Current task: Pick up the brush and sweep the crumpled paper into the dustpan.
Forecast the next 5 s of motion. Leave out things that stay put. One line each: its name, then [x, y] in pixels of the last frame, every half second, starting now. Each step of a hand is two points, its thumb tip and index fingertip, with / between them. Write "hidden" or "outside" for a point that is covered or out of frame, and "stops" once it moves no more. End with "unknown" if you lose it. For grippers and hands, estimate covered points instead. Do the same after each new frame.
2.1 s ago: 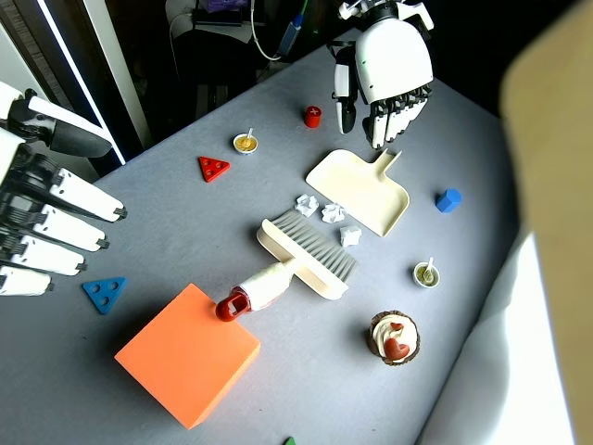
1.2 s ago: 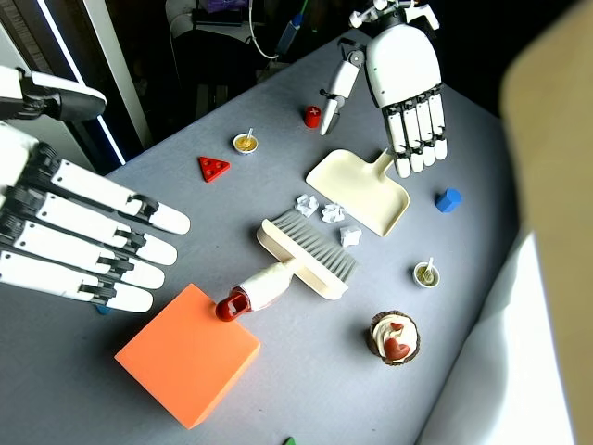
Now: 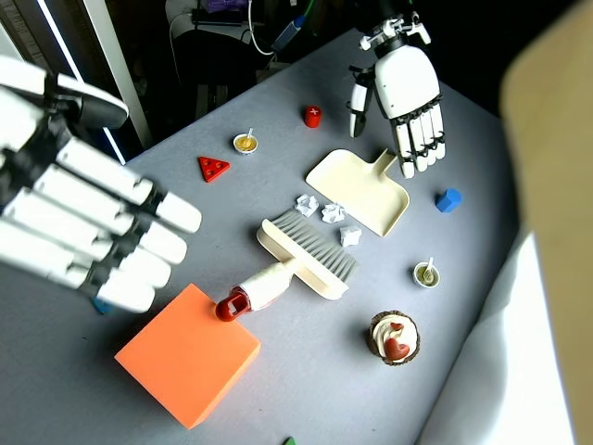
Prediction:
cream dustpan: [359, 190] [359, 190] [359, 190] [359, 190] [359, 190] [358, 189] [348, 179] [344, 176] [354, 181] [365, 188] [368, 195]
left robot hand: [125, 114]/[198, 222] [131, 93]/[205, 202] [123, 81]/[201, 189] [119, 79]/[200, 183] [118, 82]/[200, 183] [117, 84]/[199, 183] [118, 86]/[200, 183] [145, 113]/[221, 166] [174, 181]/[255, 191] [179, 230]/[276, 236] [184, 246]/[287, 243]
right robot hand: [354, 135]/[409, 177] [359, 139]/[410, 178] [358, 145]/[405, 181] [362, 149]/[402, 181] [369, 152]/[401, 180] [374, 154]/[400, 178] [374, 150]/[393, 171] [377, 151]/[392, 169] [388, 153]/[404, 172] [398, 156]/[416, 176] [402, 163]/[420, 182]

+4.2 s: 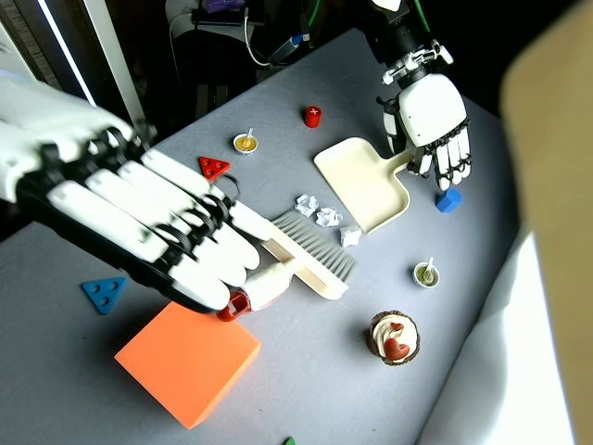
cream dustpan: [363, 184] [367, 192] [370, 199] [373, 206] [373, 209] stops
left robot hand: [176, 222]/[271, 233] [182, 238]/[282, 240] [187, 254]/[293, 247] [195, 267]/[305, 254] [209, 267]/[319, 266] [224, 266]/[332, 277] [243, 265]/[343, 265] [241, 279]/[343, 278] [242, 288]/[344, 286] [249, 289]/[345, 286] [252, 288]/[332, 283]
right robot hand: [397, 152]/[414, 172] [400, 160]/[418, 179] [404, 167]/[421, 186] [407, 174]/[424, 191] [407, 176]/[425, 193] stops

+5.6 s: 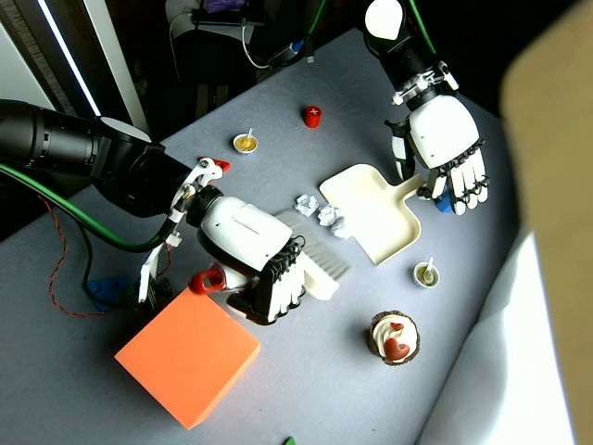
hand brush with red-tipped handle: [277, 258] [263, 271] [252, 254] [250, 228] [232, 239] [264, 223] [297, 207] [305, 204] [297, 211] [294, 217] [291, 216]
left robot hand: [246, 311]/[283, 295] [225, 324]/[271, 304] [215, 310]/[259, 294] [214, 287]/[258, 268] [197, 301]/[248, 264] [239, 280]/[281, 245] [281, 260]/[313, 226] [291, 256]/[322, 222] [281, 264]/[315, 230] [275, 270]/[311, 235] [266, 268]/[305, 233]

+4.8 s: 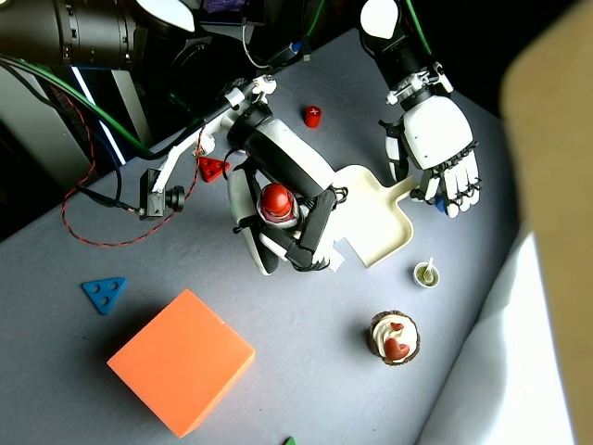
hand brush with red-tipped handle: [290, 220] [292, 211] [287, 192] [295, 193] [304, 195] [318, 195] [334, 180] [317, 189] [323, 190] [336, 186] [346, 182]
crumpled paper ball: hidden hidden [327, 215] hidden hidden hidden [339, 219] hidden hidden hidden hidden
crumpled paper ball: [337, 229] [337, 229] [336, 229] [338, 228] [343, 229] hidden [354, 225] [355, 225] hidden hidden hidden
left robot hand: [268, 273]/[306, 237] [262, 262]/[304, 227] [257, 235]/[296, 202] [264, 233]/[304, 202] [275, 236]/[314, 204] [293, 239]/[329, 205] [308, 230]/[345, 191] [303, 230]/[338, 192] [312, 228]/[345, 190] [324, 225]/[356, 187] [330, 224]/[363, 186]

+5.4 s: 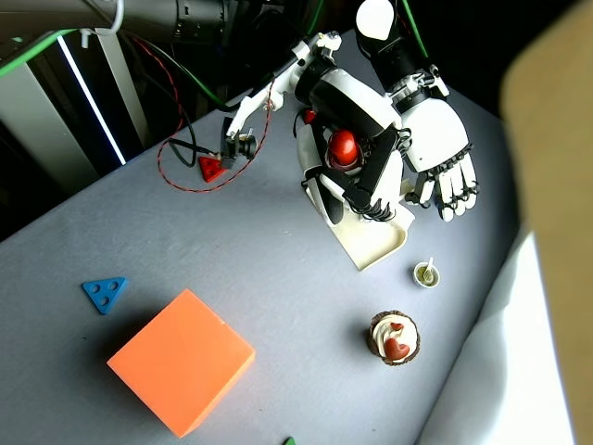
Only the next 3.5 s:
hand brush with red-tipped handle: [354, 179] [336, 197] [305, 217] [288, 230] [281, 236] [278, 239] [271, 245] [270, 246]
left robot hand: [335, 223]/[370, 185] [312, 255]/[354, 213] [275, 278]/[321, 241] [246, 298]/[296, 262] [252, 299]/[301, 258] [279, 291]/[324, 258] [238, 286]/[310, 279] [197, 275]/[281, 261]
right robot hand: [394, 184]/[411, 201] [393, 184]/[411, 202] [393, 186]/[411, 203] [390, 188]/[416, 212] [383, 189]/[419, 222] [376, 189]/[410, 222] [378, 188]/[411, 222] [372, 190]/[406, 225]

